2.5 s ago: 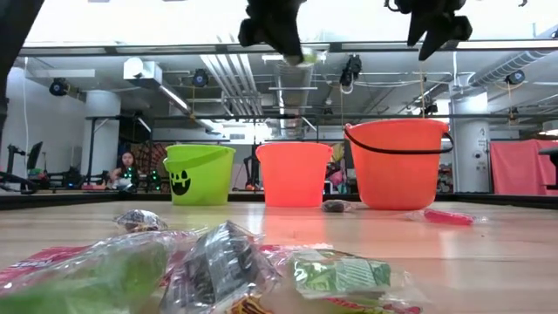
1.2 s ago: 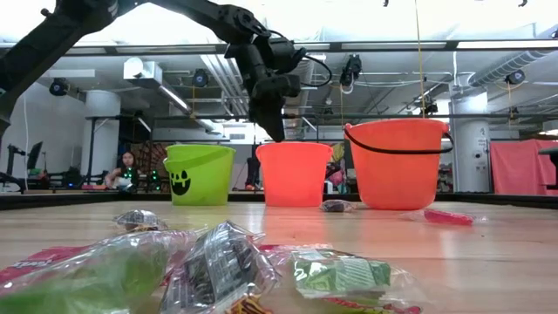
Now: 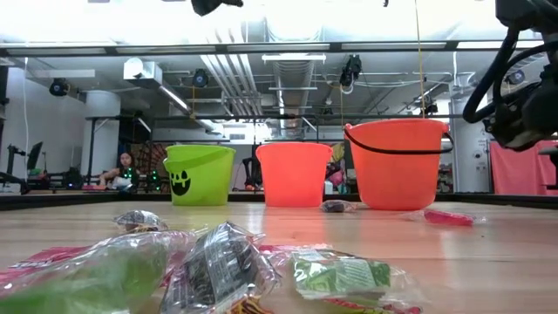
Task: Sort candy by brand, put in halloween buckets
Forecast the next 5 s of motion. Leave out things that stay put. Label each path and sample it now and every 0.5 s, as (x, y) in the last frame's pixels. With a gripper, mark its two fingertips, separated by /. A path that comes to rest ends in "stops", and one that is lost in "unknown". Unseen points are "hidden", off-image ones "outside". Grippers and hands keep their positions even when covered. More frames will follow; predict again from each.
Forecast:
red candy packet: hidden (452, 49) (327, 3) (297, 4) (282, 10) (267, 34) (203, 107) (190, 143) hidden hidden hidden
pink wrapped candy: (446, 217) (446, 217) (446, 217) (446, 217) (446, 217) (446, 217) (446, 217) (446, 217) (446, 217) (446, 215) (424, 197)
robot's left gripper: (241, 3)/outside outside (284, 0)/outside (294, 22)/outside (297, 11)/(298, 2) (285, 23)/(285, 23) (201, 121)/(201, 121) (199, 143)/(202, 142) (213, 101)/(216, 98) (219, 57)/(222, 51) (183, 76)/(183, 68)
robot's right gripper: outside (422, 47)/(423, 49) outside outside outside outside/(298, 11) (324, 23)/(337, 38) (387, 21)/(401, 42) (471, 123)/(486, 140) (451, 208)/(463, 214) (424, 170)/(425, 171)

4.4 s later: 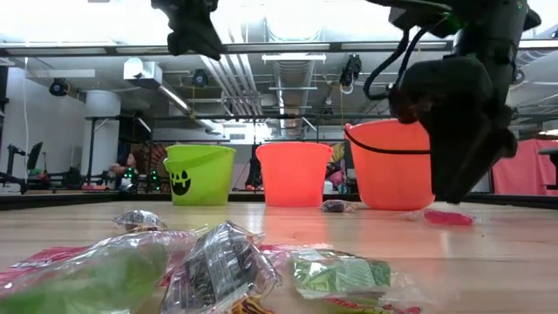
pink wrapped candy: (446, 217) (442, 208) (352, 153) hidden hidden hidden hidden hidden hidden hidden hidden
brown wrapped candy: (140, 222) (140, 222) (140, 222) (140, 222) (140, 222) (149, 220) (206, 146) hidden hidden hidden hidden
robot's left gripper: (219, 58)/(221, 53) (191, 72)/(191, 65) (169, 57)/(165, 42) (144, 120)/(129, 102) (162, 163)/(122, 151) (151, 232)/(113, 232) (169, 182)/(169, 182) (268, 5)/(268, 5) outside outside (270, 25)/(274, 7)
robot's right gripper: (442, 189)/(455, 198) (454, 210)/(454, 210) (294, 95)/(294, 96) (297, 129)/(302, 134) (304, 76)/(313, 86) (321, 51)/(329, 60) (351, 50)/(356, 59) outside outside outside (331, 49)/(333, 53)

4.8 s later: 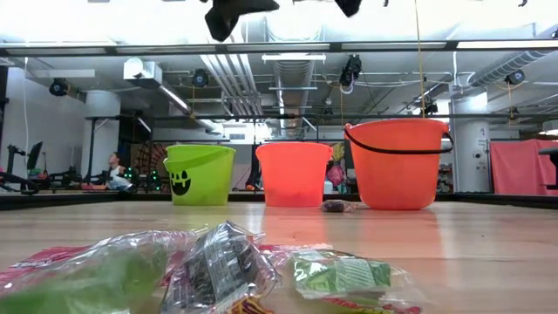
brown wrapped candy: (337, 206) (337, 206) (337, 206) (337, 206) (337, 206) (339, 206) (345, 192) (355, 157) (365, 122) hidden hidden
robot's left gripper: (279, 4)/outside (265, 35)/(269, 15) (234, 28)/(239, 8) (266, 52)/(267, 42) (310, 149)/(316, 152) (335, 191)/(342, 197) (328, 212)/(330, 214) (328, 119)/(328, 119) (354, 74)/(354, 74) (371, 109)/(374, 107) (328, 106)/(329, 102)
robot's right gripper: outside (374, 94)/(385, 99) (312, 37)/(320, 62) (385, 53)/(391, 66) (373, 29)/(382, 43) (376, 37)/(384, 49) (377, 39)/(385, 50) (375, 39)/(383, 50) (384, 36)/(396, 48) (389, 21)/(402, 36) outside/(466, 15)

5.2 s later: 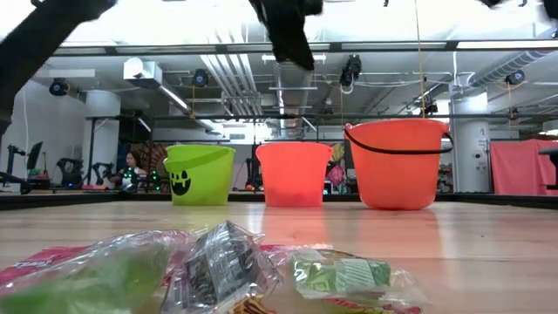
red candy packet: hidden hidden hidden hidden (401, 90) (243, 84) (213, 106) hidden hidden hidden hidden
robot's left gripper: (311, 70)/(311, 66) outside outside outside outside outside outside outside outside outside (123, 13)/outside
robot's right gripper: outside outside outside outside (340, 80)/(341, 81) (234, 76)/(235, 76) (211, 117)/(212, 117) (206, 130)/(211, 133) (234, 76)/(245, 87) outside outside/(320, 1)

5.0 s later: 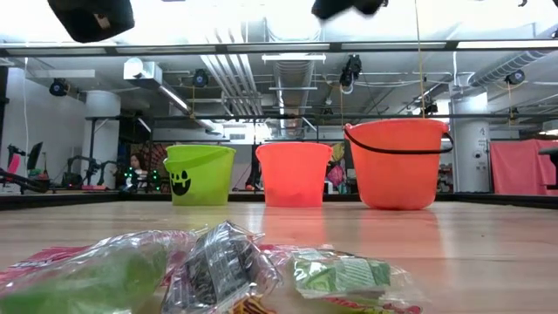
green wrapped candy: (94, 281) (94, 281) (94, 281) (132, 192) (170, 103) (208, 14) (278, 58) (283, 108) hidden hidden hidden
red candy packet: (153, 266) (153, 266) (153, 266) (163, 259) (173, 253) (183, 246) stops
dark wrapped candy: (221, 274) (221, 274) (221, 274) (226, 274) (230, 273) stops
robot's left gripper: (123, 13)/outside (154, 38)/(149, 21) (86, 129)/(104, 94) (99, 257)/(145, 252) (106, 238)/(107, 238) (200, 19)/(200, 19) (276, 58)/(276, 58) (281, 109)/(281, 109) (281, 125)/(287, 122) (226, 55)/(222, 38) (172, 100)/(146, 81)
robot's right gripper: outside/(320, 1) (370, 81)/(336, 116) (448, 130)/(410, 152) (441, 43)/(409, 84) (435, 51)/(407, 88) (420, 59)/(400, 91) (318, 15)/(330, 37) (320, 42)/(334, 55) (324, 43)/(337, 58) (340, 24)/(348, 52) outside/(358, 26)

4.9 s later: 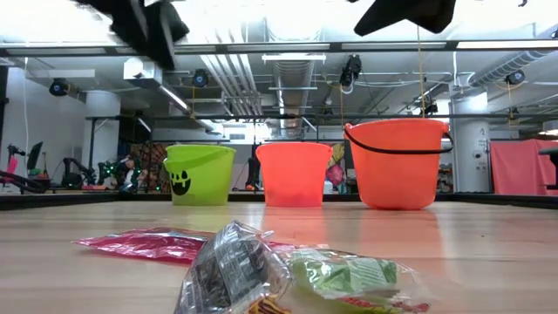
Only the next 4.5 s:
red candy packet: (183, 246) (183, 246) (201, 154) (221, 72) (205, 115) hidden hidden hidden hidden hidden
green wrapped candy: (352, 279) (352, 279) (352, 279) (352, 279) (352, 279) (352, 279) (352, 279) (352, 279) (335, 263) (307, 236)
dark wrapped candy: (234, 273) (234, 273) (234, 273) (234, 273) (234, 273) (234, 273) (234, 273) (234, 273) (226, 273) (214, 274)
robot's left gripper: (173, 63)/(148, 37) (174, 215)/(136, 223) (159, 244)/(156, 245) (202, 77)/(202, 77) (191, 122)/(191, 122) (182, 139)/(185, 137) (181, 83)/(188, 70) outside outside outside
robot's right gripper: outside/(359, 25) outside/(358, 27) outside/(359, 27) outside/(358, 28) (333, 16)/(345, 40) (327, 27)/(339, 48) outside/(340, 20) (355, 71)/(387, 111) (311, 216)/(382, 230) (311, 237)/(337, 238)

